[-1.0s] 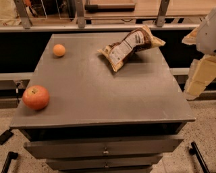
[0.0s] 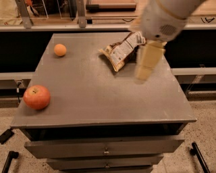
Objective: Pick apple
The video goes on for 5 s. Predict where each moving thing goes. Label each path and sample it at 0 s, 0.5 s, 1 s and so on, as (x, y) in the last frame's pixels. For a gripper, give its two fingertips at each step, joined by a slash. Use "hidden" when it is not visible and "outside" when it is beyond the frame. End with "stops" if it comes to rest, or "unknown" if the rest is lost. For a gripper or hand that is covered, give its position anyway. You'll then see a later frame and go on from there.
red apple: (36, 98) (36, 98) (36, 98) (36, 98) (36, 98) (36, 98) (36, 98) (36, 98) (36, 98) (29, 92) (22, 87)
robot gripper: (139, 82)/(130, 28) (117, 80)/(103, 27) (96, 78)/(77, 26) (86, 89)/(73, 37) (64, 109)/(62, 59) (54, 116)/(56, 69) (46, 120)/(51, 75) (39, 116)/(42, 81) (33, 112)/(34, 88) (27, 106)/(28, 82) (21, 101)/(22, 76)

